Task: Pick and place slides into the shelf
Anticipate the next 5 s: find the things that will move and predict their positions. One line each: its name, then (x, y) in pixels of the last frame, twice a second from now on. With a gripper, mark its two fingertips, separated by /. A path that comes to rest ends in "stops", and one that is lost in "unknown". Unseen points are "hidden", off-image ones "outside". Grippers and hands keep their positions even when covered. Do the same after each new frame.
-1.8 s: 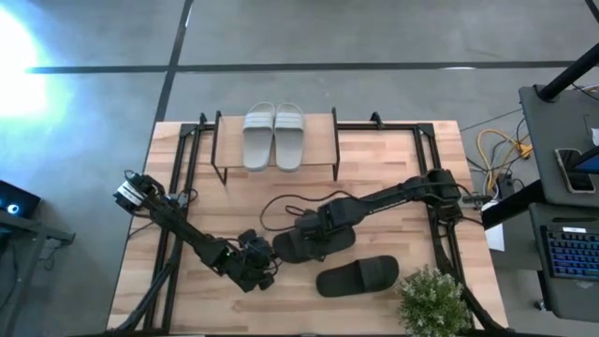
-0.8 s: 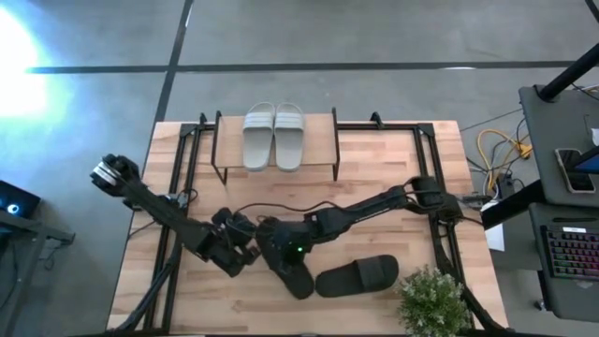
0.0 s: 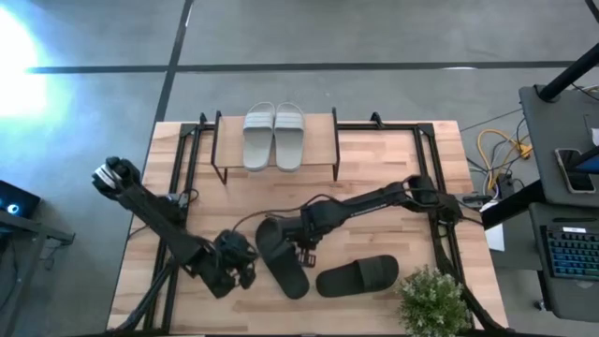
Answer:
black slide sandal: (282, 258) (281, 258) (275, 256) (275, 256) (275, 256) (275, 256) (275, 256) (274, 250) (264, 224) (257, 209) (255, 207)
black slide sandal: (358, 276) (358, 276) (358, 276) (358, 276) (358, 276) (358, 276) (358, 276) (352, 287) (327, 279) (313, 267) (313, 267)
robot's left gripper: (259, 256)/(259, 256) (260, 255)/(260, 255) (250, 236)/(250, 236) (244, 254)/(244, 254) (226, 258)/(226, 258) (207, 263)/(207, 263) (203, 266)/(203, 266) (203, 267)/(203, 267) (205, 273)/(205, 273) (207, 278)/(207, 278) (223, 237)/(223, 237)
robot's right gripper: (304, 244)/(304, 244) (287, 259)/(287, 259) (259, 252)/(259, 252) (298, 271)/(298, 271) (295, 287)/(295, 287) (286, 299)/(286, 299) (289, 308)/(289, 307) (283, 303)/(283, 303) (272, 264)/(272, 264) (258, 257)/(258, 257) (275, 258)/(275, 258)

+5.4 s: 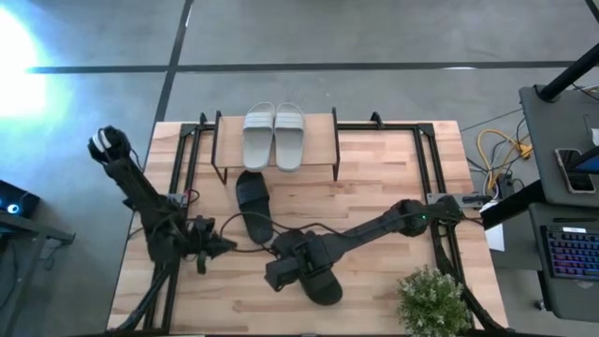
robot's left gripper: (236, 246)/(236, 246) (233, 222)/(233, 222) (235, 211)/(235, 211) (244, 201)/(244, 201) (250, 196)/(250, 196) (244, 196)/(244, 196) (243, 206)/(243, 206) (253, 241)/(253, 241) (273, 265)/(273, 265) (257, 264)/(257, 264) (232, 274)/(232, 274)
robot's right gripper: (284, 259)/(284, 259) (294, 258)/(294, 258) (294, 257)/(294, 257) (295, 258)/(295, 258) (295, 253)/(295, 253) (306, 258)/(306, 258) (313, 280)/(313, 280) (321, 312)/(321, 312) (315, 307)/(315, 307) (315, 286)/(320, 283) (310, 273)/(310, 262)

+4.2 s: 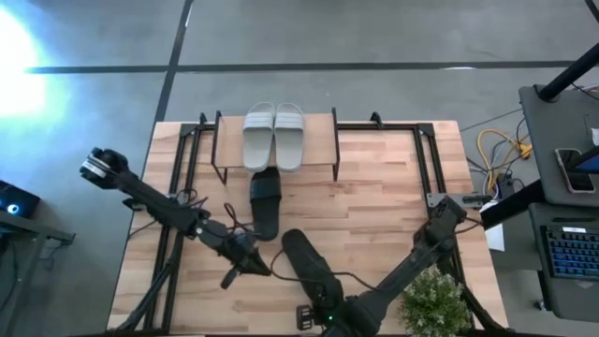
black slide sandal: (313, 267) (313, 267) (313, 267) (313, 267) (313, 268) (314, 270) (314, 272) (309, 248) (312, 222) (324, 226) (319, 229)
robot's left gripper: (271, 273)/(271, 273) (245, 263)/(245, 263) (228, 281)/(228, 281) (235, 285)/(235, 285) (236, 285)/(236, 285) (236, 284)/(236, 284) (236, 284)/(236, 284) (235, 285)/(235, 285) (236, 283)/(236, 283) (241, 276)/(241, 276) (241, 275)/(241, 275)
robot's right gripper: (313, 307)/(313, 307) (312, 291)/(318, 280) (312, 266)/(311, 256) (315, 269)/(312, 258) (319, 276)/(315, 264) (322, 282)/(319, 275) (321, 281)/(321, 280) (310, 258)/(310, 258) (309, 226)/(309, 226) (313, 224)/(315, 224) (311, 229)/(321, 230)

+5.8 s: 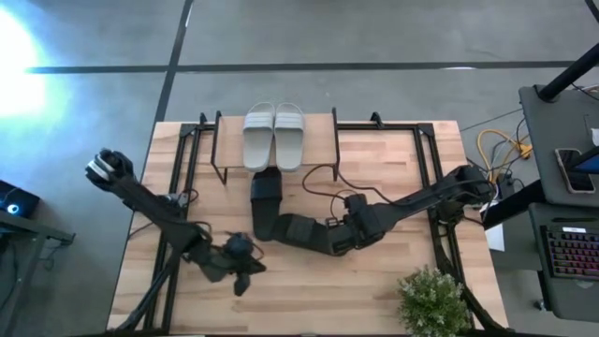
black slide sandal: (311, 234) (312, 234) (314, 235) (313, 233) (312, 230) (315, 228) (331, 229) (332, 229) (332, 229) (330, 229) (318, 226)
robot's left gripper: (266, 269)/(266, 269) (288, 263)/(288, 263) (294, 252)/(294, 252) (301, 238)/(301, 238) (300, 243)/(300, 243) (294, 245)/(294, 245) (300, 235)/(300, 235) (293, 245)/(293, 245) (259, 259)/(259, 259) (245, 256)/(245, 256) (244, 251)/(244, 251)
robot's right gripper: (351, 220)/(351, 220) (352, 224)/(352, 224) (346, 235)/(346, 235) (352, 244)/(352, 244) (335, 244)/(335, 244) (338, 248)/(338, 248) (325, 261)/(326, 261) (349, 243)/(349, 243) (355, 252)/(355, 252) (360, 239)/(361, 239) (332, 219)/(332, 219)

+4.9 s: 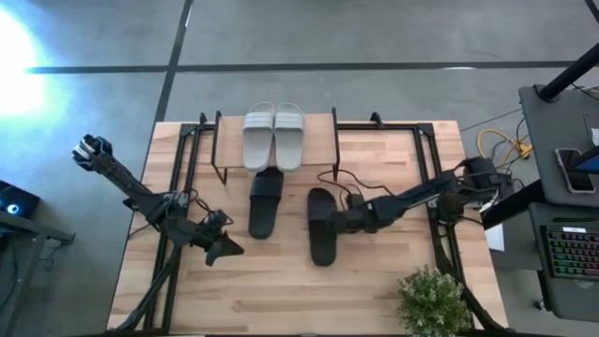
black slide sandal: (322, 227) (303, 222) (303, 220) (302, 218) (302, 217) (301, 216) (301, 207) (301, 198) stops
robot's left gripper: (243, 251)/(243, 251) (245, 254)/(245, 254) (244, 255)/(244, 255) (243, 255)/(243, 255) (241, 258)/(241, 258) (241, 258)/(241, 258) (241, 258)/(241, 258) (243, 256)/(243, 256) (240, 228)/(240, 228) (242, 212)/(242, 212) (251, 202)/(251, 202)
robot's right gripper: (338, 224)/(338, 224) (323, 211)/(323, 211) (331, 240)/(332, 240) (307, 253)/(307, 253) (308, 261)/(308, 261) (298, 264)/(298, 264) (299, 235)/(299, 235) (294, 258)/(294, 258) (322, 265)/(322, 265) stops

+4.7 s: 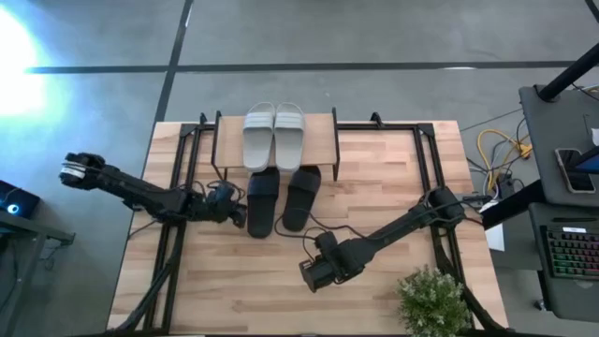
robot's left gripper: (247, 206)/(247, 206) (255, 201)/(255, 201) (254, 211)/(254, 211) (242, 209)/(242, 209) (251, 206)/(251, 206) (249, 205)/(249, 205) (245, 215)/(245, 215) (248, 212)/(248, 212) (247, 217)/(247, 217) (248, 219)/(248, 219) (257, 247)/(257, 247)
robot's right gripper: (322, 262)/(322, 262) (322, 262)/(322, 261) (322, 262)/(322, 261) (324, 261)/(324, 261) (325, 258)/(325, 258) (331, 243)/(331, 243) (322, 212)/(323, 212) (315, 200)/(315, 200) (309, 197)/(309, 197) (308, 190)/(308, 189) (319, 212)/(319, 212)

